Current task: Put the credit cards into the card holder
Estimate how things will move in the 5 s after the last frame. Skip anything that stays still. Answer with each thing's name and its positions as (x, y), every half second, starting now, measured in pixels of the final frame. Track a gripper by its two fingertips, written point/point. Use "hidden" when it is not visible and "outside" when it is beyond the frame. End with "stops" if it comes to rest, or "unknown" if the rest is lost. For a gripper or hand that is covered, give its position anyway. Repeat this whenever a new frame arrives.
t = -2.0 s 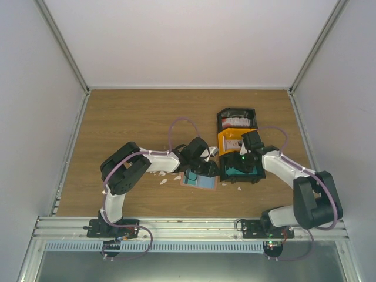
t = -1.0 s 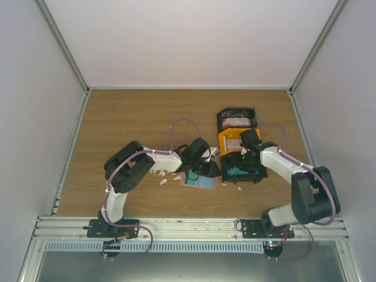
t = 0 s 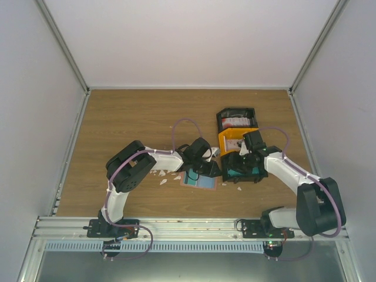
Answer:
teal credit card with black stripe: (243, 169) (244, 169) (244, 169) (244, 169) (246, 169) (247, 169) (247, 169) (247, 169) (249, 168) (250, 167) (255, 163)
robot's left gripper: (219, 174)/(222, 175) (219, 174)/(222, 175) (219, 174)/(222, 175) (219, 174)/(222, 175) (223, 175)/(226, 176) (223, 175)/(227, 176) (223, 176)/(226, 177) (224, 176)/(227, 177) (221, 166)/(225, 167) (205, 152)/(210, 153) (204, 154)/(209, 155)
robot's right gripper: (225, 165)/(232, 168) (234, 167)/(249, 171) (228, 165)/(239, 169) (227, 166)/(234, 168) (232, 163)/(241, 166) (233, 167)/(247, 170) (231, 165)/(238, 168) (229, 165)/(235, 168) (232, 153)/(244, 156) (235, 149)/(250, 156) (238, 148)/(248, 152)

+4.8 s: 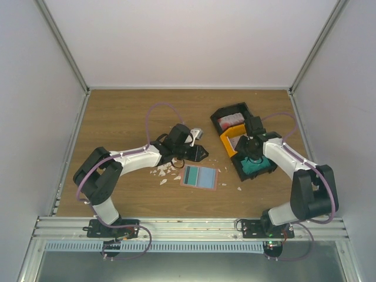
black and orange three-bin card tray: (243, 142) (236, 141) (235, 141) (236, 140) (236, 139) stops
robot's left gripper: (203, 154)/(208, 155) (207, 156)/(212, 157) (220, 167)/(225, 168) (223, 167)/(228, 168) (228, 166)/(233, 167) (230, 164)/(234, 164) stops
robot's right gripper: (238, 148)/(249, 153) (232, 149)/(243, 153) (254, 147)/(264, 151) (251, 151)/(265, 155) (250, 149)/(263, 152) (249, 151)/(260, 150) (249, 151)/(260, 148) (248, 154)/(255, 151) (245, 151)/(250, 148) (240, 155)/(243, 153) (243, 153)/(253, 147)

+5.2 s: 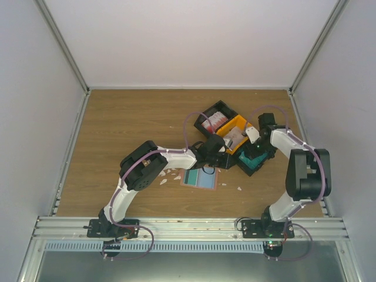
teal credit card with black stripe: (253, 157) (253, 157) (253, 156) (253, 156) (253, 156) (252, 155) (251, 154) (250, 153) (249, 151) (252, 138) (233, 146)
robot's left gripper: (231, 162)/(235, 163) (231, 162)/(235, 163) (232, 162)/(236, 163) (232, 161)/(236, 162) (231, 161)/(236, 162) (230, 163)/(235, 164) (230, 163)/(235, 163) (230, 162)/(234, 163) (229, 161)/(233, 162) (221, 151)/(229, 154) (193, 135)/(207, 144)
robot's right gripper: (245, 156)/(257, 150) (241, 156)/(250, 151) (239, 157)/(245, 153) (251, 151)/(262, 145) (245, 154)/(256, 149) (244, 152)/(250, 149) (245, 148)/(248, 147) (241, 149)/(243, 148) (243, 150)/(244, 149) (253, 135)/(254, 135) (232, 144)/(233, 144)

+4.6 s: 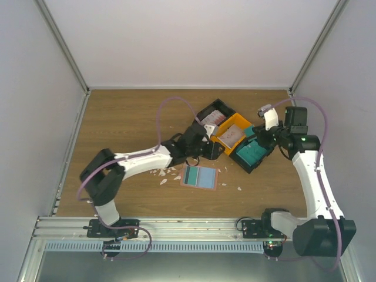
teal credit card with black stripe: (251, 132) (227, 152) (208, 168) (197, 174) (191, 170) (192, 170) (193, 173) (193, 173) (193, 173) (194, 175) (197, 176)
robot's left gripper: (214, 145)/(224, 148) (194, 142)/(206, 153) (197, 165)/(202, 173) (200, 171)/(200, 171) (185, 169)/(185, 169) (191, 167)/(191, 167) (192, 170)/(192, 170) (192, 171)/(193, 171) (192, 171)/(193, 171) (193, 174)/(193, 174) (197, 175)/(197, 175)
robot's right gripper: (253, 129)/(254, 129) (228, 146)/(228, 146) (211, 165)/(211, 165) (205, 169)/(206, 165) (210, 165)/(218, 164) (209, 177)/(218, 176) stops

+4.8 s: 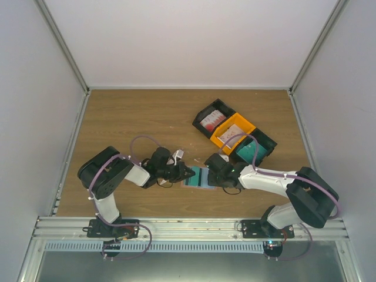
teal credit card with black stripe: (195, 176) (199, 176) (200, 177) (200, 177) (202, 178) (204, 179) (204, 179) (207, 179) stops
robot's left gripper: (194, 174)/(195, 174) (200, 176)/(201, 175) (200, 178)/(205, 177) (194, 178)/(202, 178) (199, 179)/(204, 179) (201, 182)/(203, 182) (200, 182)/(201, 182) (202, 181)/(202, 181) stops

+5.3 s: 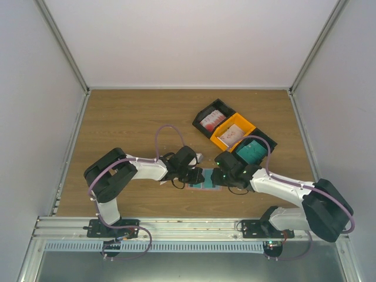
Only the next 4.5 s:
teal credit card with black stripe: (209, 179) (209, 179) (209, 178) (207, 177) (201, 176) (192, 178) stops
robot's left gripper: (203, 181)/(204, 181) (203, 181)/(204, 181) (203, 181)/(204, 181) (203, 180)/(203, 180) (194, 179)/(197, 179) (181, 169)/(184, 169) (171, 165)/(177, 165) (183, 161)/(191, 161) stops
robot's right gripper: (212, 177)/(219, 178) (211, 178)/(218, 179) (212, 178)/(218, 179) (206, 175)/(213, 176) (199, 175)/(207, 176) (190, 172)/(198, 173) (187, 170)/(195, 170) (217, 129)/(229, 126) (213, 142)/(225, 136) (212, 147)/(221, 142)

